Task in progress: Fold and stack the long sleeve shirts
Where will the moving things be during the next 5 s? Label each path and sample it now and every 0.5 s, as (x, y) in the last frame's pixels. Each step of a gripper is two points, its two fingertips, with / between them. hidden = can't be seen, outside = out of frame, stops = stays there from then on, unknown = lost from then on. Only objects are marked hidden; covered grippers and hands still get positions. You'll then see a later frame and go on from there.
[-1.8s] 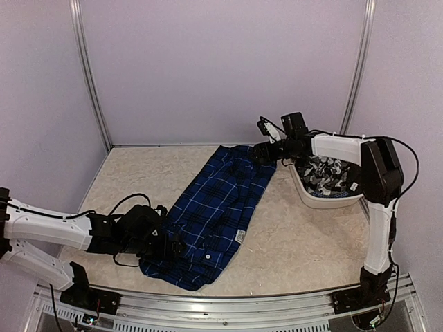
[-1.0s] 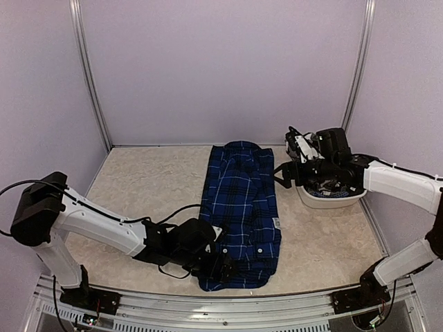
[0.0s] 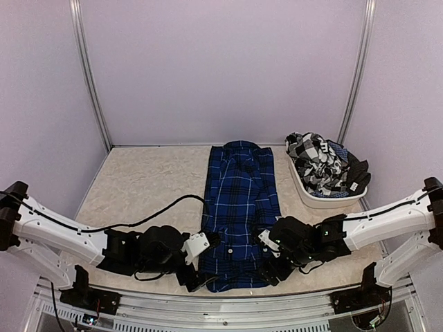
blue plaid shirt: (241, 219) (242, 219) (243, 221) (244, 222) (244, 220) (244, 207) (240, 200) (236, 193) stops
robot's left gripper: (205, 248)/(218, 276) (205, 258)/(215, 282) (214, 274)/(216, 280) (217, 299)/(217, 299) (222, 253)/(222, 253) (219, 208)/(219, 208) (221, 198)/(221, 198) (205, 198)/(209, 198) (194, 183)/(213, 182) (210, 196)/(226, 199) (218, 198)/(234, 199)
robot's right gripper: (258, 276)/(274, 260) (257, 281)/(274, 264) (265, 279)/(268, 275) (272, 291)/(272, 291) (274, 257)/(274, 257) (272, 205)/(272, 205) (268, 199)/(269, 198) (266, 187)/(277, 184) (263, 192)/(272, 189) (250, 203)/(258, 200) (253, 197)/(263, 194)

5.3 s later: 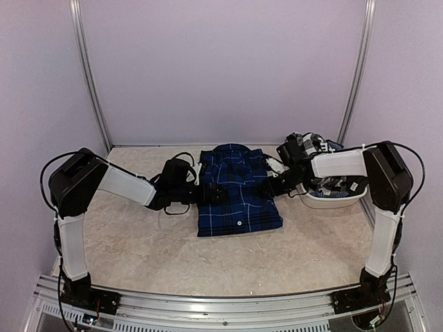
blue plaid shirt: (237, 193) (237, 193) (237, 193) (237, 193) (237, 193) (235, 198) (232, 206) (227, 222) (223, 233) (220, 235) (220, 236)
robot's left gripper: (210, 195)/(227, 194) (200, 182)/(219, 183) (198, 193)/(216, 212) (203, 207)/(217, 230) (202, 212)/(215, 235) (208, 217)/(217, 234) (215, 240)/(215, 240) (213, 281)/(213, 281) (198, 290)/(198, 290) (192, 289)/(192, 289) (191, 290)/(191, 290)
robot's right gripper: (261, 194)/(271, 191) (268, 191)/(279, 188) (263, 208)/(274, 202) (266, 216)/(277, 209) (269, 218)/(280, 211) (270, 216)/(281, 210) (275, 223)/(286, 216) (272, 252)/(281, 243) (265, 283)/(275, 267) (254, 292)/(264, 273) (254, 289)/(259, 278)

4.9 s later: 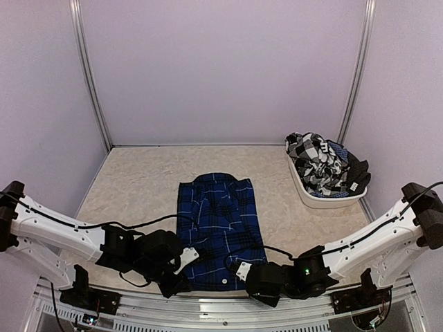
blue plaid shirt: (220, 235) (220, 241) (225, 249) (231, 236) (233, 228) (231, 236) (223, 252) (225, 250) (228, 237) stops
robot's left gripper: (191, 290)/(191, 290) (192, 297)/(192, 297) (197, 308)/(197, 308) (205, 236)/(205, 236) (208, 218)/(208, 218) (193, 241)/(193, 241) (185, 242)/(185, 242) (200, 226)/(200, 226) (204, 216)/(204, 216) stops
robot's right gripper: (251, 292)/(259, 276) (257, 294)/(257, 294) (259, 312)/(259, 312) (264, 245)/(264, 245) (261, 237)/(261, 237) (264, 252)/(264, 252) (260, 257)/(260, 257) (262, 235)/(262, 236) (257, 212)/(261, 222) (263, 213)/(273, 211) (254, 232)/(267, 223)

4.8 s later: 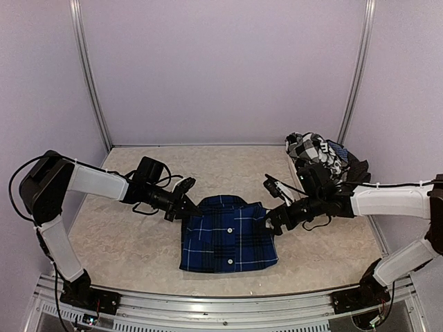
blue plaid shirt: (228, 236) (228, 236) (222, 232) (221, 226) (214, 218) (210, 215) (209, 217) (227, 227) (222, 224) (213, 219) (205, 216)
robot's left gripper: (201, 215)/(201, 215) (200, 216)/(200, 216) (193, 210)/(193, 210) (191, 204)/(191, 204) (186, 198)/(186, 198) (183, 198)/(183, 198) (179, 196)/(179, 196) (194, 208)/(194, 208) (187, 201)/(187, 201) (180, 204)/(180, 204) (167, 208)/(170, 206)
robot's right gripper: (256, 228)/(269, 220) (253, 238)/(260, 231) (250, 231)/(250, 231) (251, 226)/(251, 226) (247, 214)/(252, 221) (241, 212)/(247, 217) (238, 220)/(238, 220) (260, 225)/(260, 225) (253, 223)/(253, 223) (248, 218)/(253, 224) (247, 199)/(253, 202)

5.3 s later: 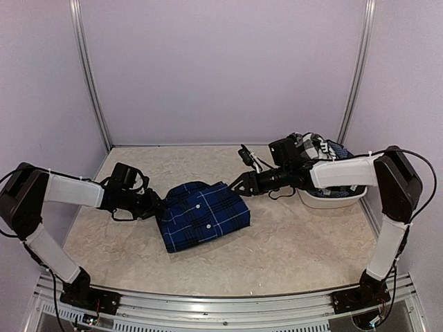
blue plaid shirt: (202, 216) (201, 215) (201, 215) (201, 216) (205, 218) (210, 223) (225, 239) (224, 239) (224, 239) (226, 241) (222, 238)
robot's left gripper: (160, 211)/(166, 206) (150, 210)/(157, 207) (148, 203)/(156, 199) (167, 192)/(176, 186) (179, 207)/(188, 202) (185, 225)/(195, 221) (210, 240)/(221, 240) (206, 204)/(217, 203) (209, 223)/(218, 221) (219, 226)/(219, 226) (221, 210)/(221, 210)
robot's right gripper: (227, 191)/(235, 191) (214, 206)/(221, 205) (215, 199)/(223, 195) (225, 199)/(234, 196) (227, 205)/(236, 202) (230, 203)/(239, 200) (242, 206)/(253, 202) (247, 206)/(259, 202) (250, 212)/(262, 208) stops

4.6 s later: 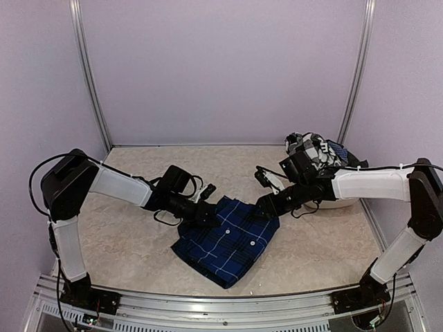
blue plaid shirt: (226, 241) (221, 238) (215, 237) (206, 237) stops
robot's left gripper: (219, 225)/(219, 225) (219, 210)/(219, 210) (201, 219)/(202, 218) (193, 225)/(194, 225) (191, 227)/(191, 226) (191, 227)/(191, 227) (190, 227)/(190, 227) (190, 227)/(190, 227) (188, 225)/(191, 224) (172, 198)/(185, 194) (164, 216)/(178, 207)
robot's right gripper: (251, 215)/(263, 211) (252, 214)/(264, 210) (247, 219)/(258, 215) (238, 229)/(249, 226) (238, 221)/(250, 216) (220, 255)/(228, 248) (217, 260)/(226, 251) (217, 276)/(224, 267) (218, 279)/(227, 265) (210, 251)/(221, 237) (206, 234)/(218, 223)

